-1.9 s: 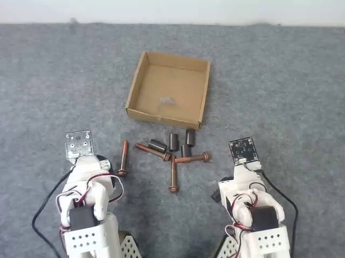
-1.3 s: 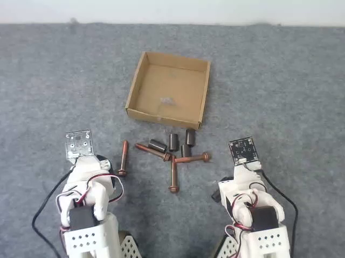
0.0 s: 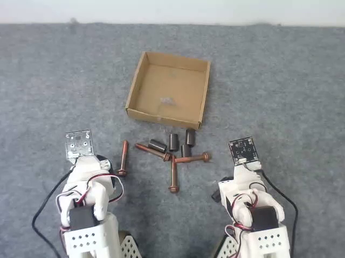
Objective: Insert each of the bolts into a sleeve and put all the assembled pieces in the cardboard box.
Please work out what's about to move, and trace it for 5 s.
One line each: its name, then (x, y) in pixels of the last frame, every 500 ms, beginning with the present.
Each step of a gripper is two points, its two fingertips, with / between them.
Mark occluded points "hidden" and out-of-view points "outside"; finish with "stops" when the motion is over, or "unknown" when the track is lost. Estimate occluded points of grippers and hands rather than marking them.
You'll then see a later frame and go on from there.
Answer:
left gripper: (91, 157)/(98, 155) (91, 157)/(98, 155) (103, 158)/(109, 158) (95, 156)/(105, 153) (88, 154)/(100, 148) stops
right gripper: (231, 177)/(237, 175) (231, 177)/(237, 175) (231, 177)/(237, 175) (228, 181)/(235, 176) (225, 186)/(233, 176) (221, 194)/(225, 180) (218, 201)/(218, 184) (219, 202)/(215, 187) (220, 200)/(217, 189) (220, 200)/(218, 190) (219, 198)/(219, 188)

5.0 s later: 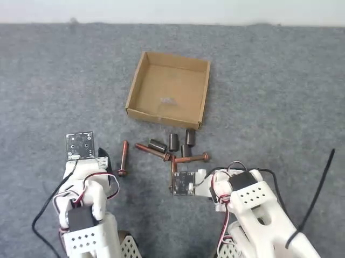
left gripper: (89, 154)/(100, 148) (89, 154)/(100, 148) (89, 154)/(100, 148) (89, 154)/(100, 148) (89, 154)/(100, 148) (89, 154)/(100, 148) (91, 146)/(102, 140) (114, 131)/(128, 130) (165, 139)/(175, 146) (176, 144)/(183, 153) (187, 150)/(191, 160)
right gripper: (219, 198)/(219, 188) (234, 172)/(240, 165) (240, 156)/(249, 152) (242, 150)/(251, 146) (242, 153)/(251, 148) (243, 156)/(252, 151) (249, 155)/(258, 152) (249, 155)/(258, 152) (251, 155)/(261, 152) (254, 157)/(264, 154) (258, 158)/(267, 156)

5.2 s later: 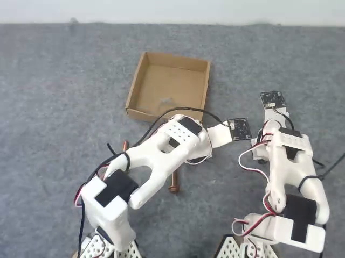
copper bolt: hidden hidden hidden (197, 164) (197, 162) (197, 161) (199, 159) hidden hidden (107, 130) (105, 129)
left gripper: (191, 152)/(194, 162) (193, 152)/(198, 162) (194, 153)/(201, 161) (196, 153)/(204, 160) (198, 152)/(206, 159) (200, 151)/(208, 158) (202, 150)/(207, 156) (198, 137)/(203, 141) (163, 119)/(169, 121) (106, 120)/(113, 119) (103, 119)/(109, 118)
right gripper: (259, 159)/(268, 157) (259, 159)/(268, 157) (259, 159)/(268, 157) (259, 159)/(268, 157) (259, 159)/(268, 157) (259, 159)/(268, 157) (259, 159)/(268, 157) (259, 159)/(268, 157) (259, 159)/(268, 157) (251, 142)/(260, 140) (234, 99)/(244, 97)

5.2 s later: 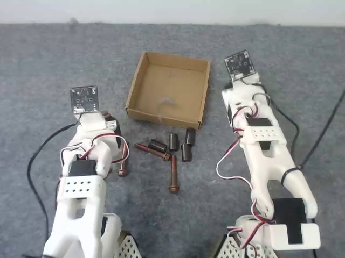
copper bolt: (104, 128) (105, 128) (105, 127) (105, 126) (105, 126) (104, 124) (106, 120) (117, 111) (139, 102) (146, 105) (146, 109)
dark metal sleeve: hidden hidden hidden (185, 100) (181, 120) (179, 128) (178, 128) (172, 137) (167, 140) (165, 139) (163, 139)
left gripper: (102, 118)/(108, 117) (102, 117)/(109, 116) (102, 116)/(109, 115) (103, 116)/(109, 114) (103, 116)/(110, 114) (102, 113)/(109, 112) (103, 110)/(110, 108) (115, 102)/(122, 101) (137, 95)/(144, 94) (143, 98)/(152, 97) (142, 102)/(150, 102)
right gripper: (229, 85)/(238, 82) (214, 76)/(224, 73) (194, 87)/(205, 84) (180, 101)/(191, 97) (176, 120)/(187, 115) (173, 128)/(185, 123) (172, 129)/(183, 123) (166, 138)/(178, 132) (161, 140)/(172, 134) (159, 140)/(170, 132) (158, 140)/(169, 133)

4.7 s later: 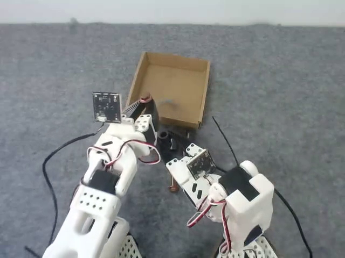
copper bolt: (144, 108) (147, 110) (150, 113) (153, 116) (156, 121) (164, 133) (168, 133) (175, 135) (174, 135) (177, 134) (182, 134)
dark metal sleeve: (164, 139) (163, 140) (163, 140) (163, 140) (164, 139) (165, 137) (169, 135) (175, 135) (174, 135) (177, 133) (182, 133)
left gripper: (141, 101)/(149, 100) (142, 104)/(151, 104) (145, 108)/(154, 108) (148, 112)/(157, 112) (151, 116)/(160, 117) (159, 127)/(168, 130) (161, 125)/(172, 132) (159, 122)/(177, 138) (148, 113)/(160, 115) (94, 127)/(105, 123) (76, 140)/(84, 137)
right gripper: (158, 140)/(169, 132) (157, 141)/(169, 134) (157, 141)/(169, 134) (158, 141)/(169, 134) (159, 141)/(170, 134) (161, 140)/(172, 132) (165, 137)/(176, 130) (170, 136)/(181, 130) (168, 136)/(180, 130) (171, 134)/(183, 128) (176, 134)/(188, 128)

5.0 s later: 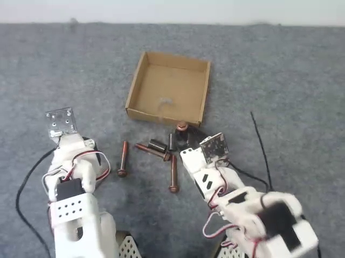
copper bolt: (182, 134) (188, 145) (203, 143) (200, 116) (189, 98) (188, 97) (185, 98) (176, 98) stops
dark metal sleeve: (182, 133) (188, 143) hidden hidden hidden hidden (184, 93) (176, 93) stops
left gripper: (76, 140)/(84, 137) (75, 144)/(86, 140) (75, 142)/(88, 137) (74, 145)/(86, 139) (72, 147)/(83, 140) (71, 147)/(83, 140) (71, 147)/(83, 140) (71, 147)/(83, 140) (71, 147)/(83, 140) (73, 146)/(85, 140) (74, 142)/(87, 138)
right gripper: (176, 134)/(188, 128) (182, 143)/(193, 139) (197, 141)/(208, 138) (194, 113)/(205, 111) (183, 95)/(193, 93) (182, 94)/(194, 92) (182, 96)/(197, 93) (188, 109)/(202, 104) (194, 128)/(208, 123) (203, 137)/(216, 132) (211, 136)/(224, 133)

